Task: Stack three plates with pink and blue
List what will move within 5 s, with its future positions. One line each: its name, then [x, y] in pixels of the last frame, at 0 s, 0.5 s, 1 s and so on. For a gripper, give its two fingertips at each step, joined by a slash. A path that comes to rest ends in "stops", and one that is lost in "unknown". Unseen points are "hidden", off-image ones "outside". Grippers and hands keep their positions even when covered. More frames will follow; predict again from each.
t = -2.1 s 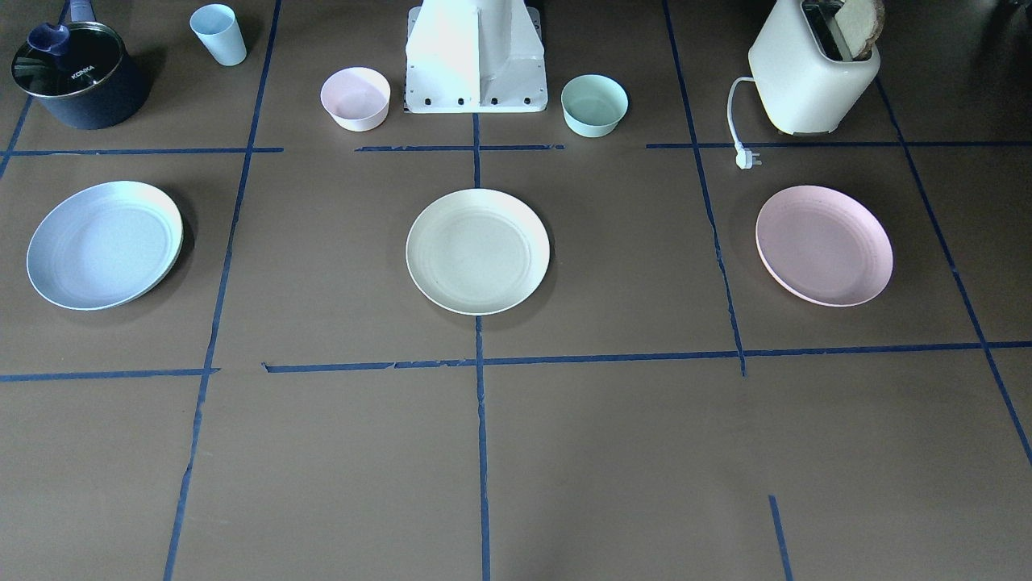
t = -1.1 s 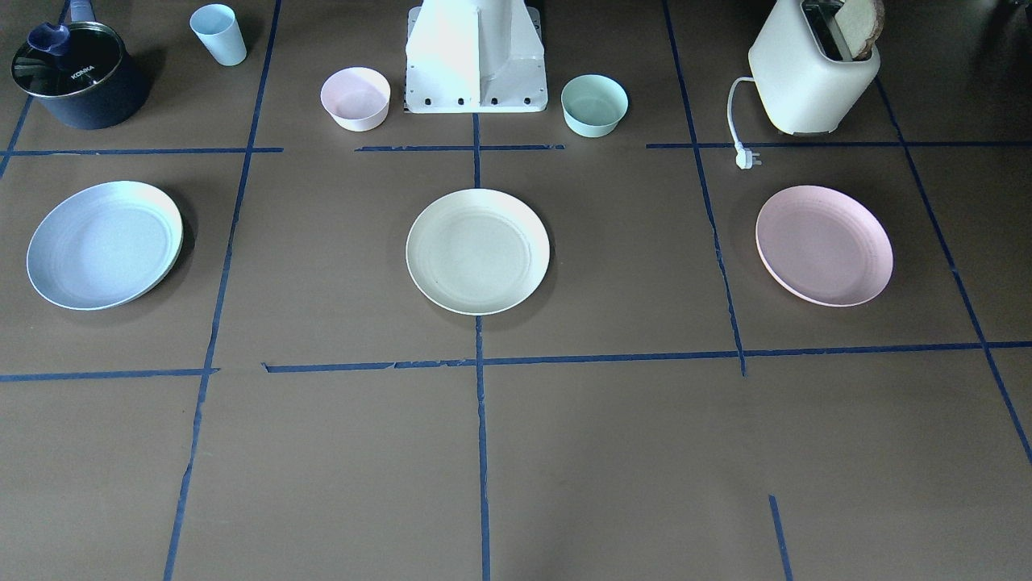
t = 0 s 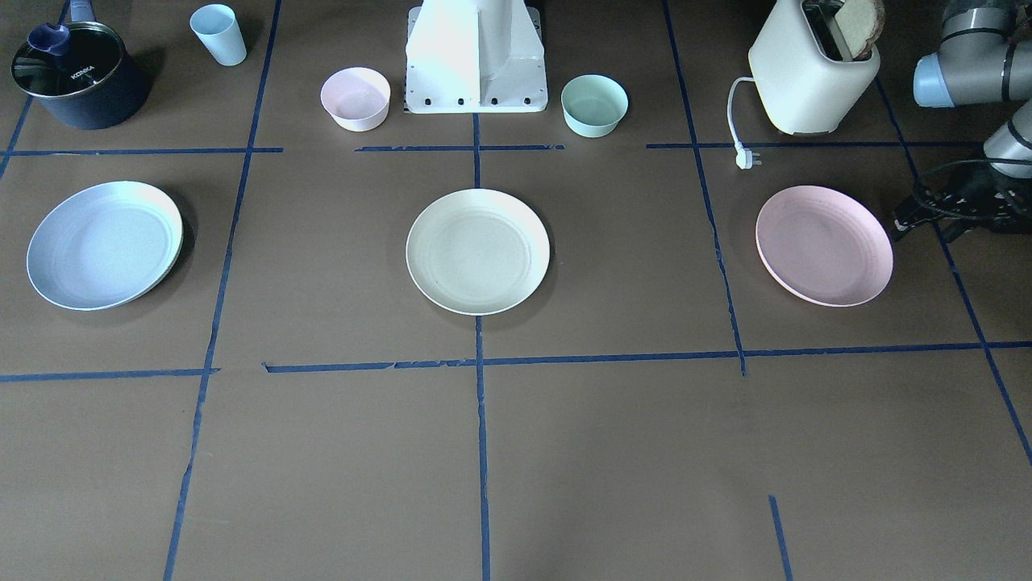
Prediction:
pink plate: [824, 245] [823, 245] [794, 247] [711, 252] [628, 257] [525, 246] [490, 243] [482, 245] [473, 247] stops
robot's left gripper: [943, 239]/[895, 237] [901, 251]/[856, 251] [863, 246]/[854, 246] [829, 238]/[826, 238] [707, 249]/[704, 249] [583, 241]/[580, 241] [544, 227]/[531, 227] [648, 245]/[600, 242] [866, 255]/[814, 238] outside/[994, 196] outside

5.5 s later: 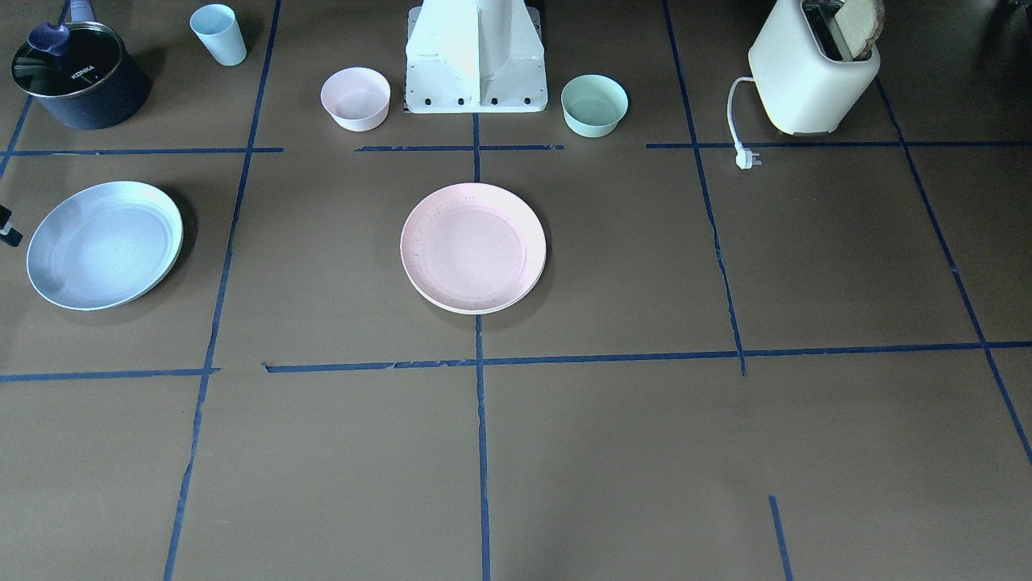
light blue plate: [105, 245] [112, 246] [123, 246] [160, 249] [290, 258] [384, 257] [449, 250] [474, 247] stops
robot's right gripper: [22, 242]/outside [59, 242]/[12, 246] [53, 246]/[44, 247] [77, 240]/[74, 240] [203, 252]/[201, 252] [359, 241]/[357, 241] [405, 226]/[401, 226] [396, 237]/[361, 235] [256, 281]/[193, 283] outside outside

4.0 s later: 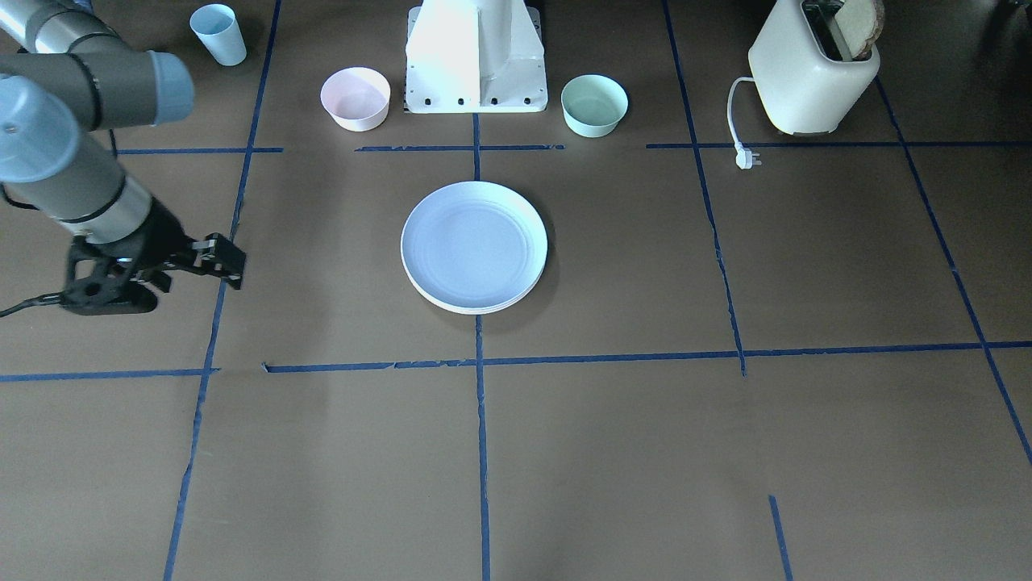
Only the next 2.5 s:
robot's right gripper: [246, 282]/[182, 285] outside outside outside stops

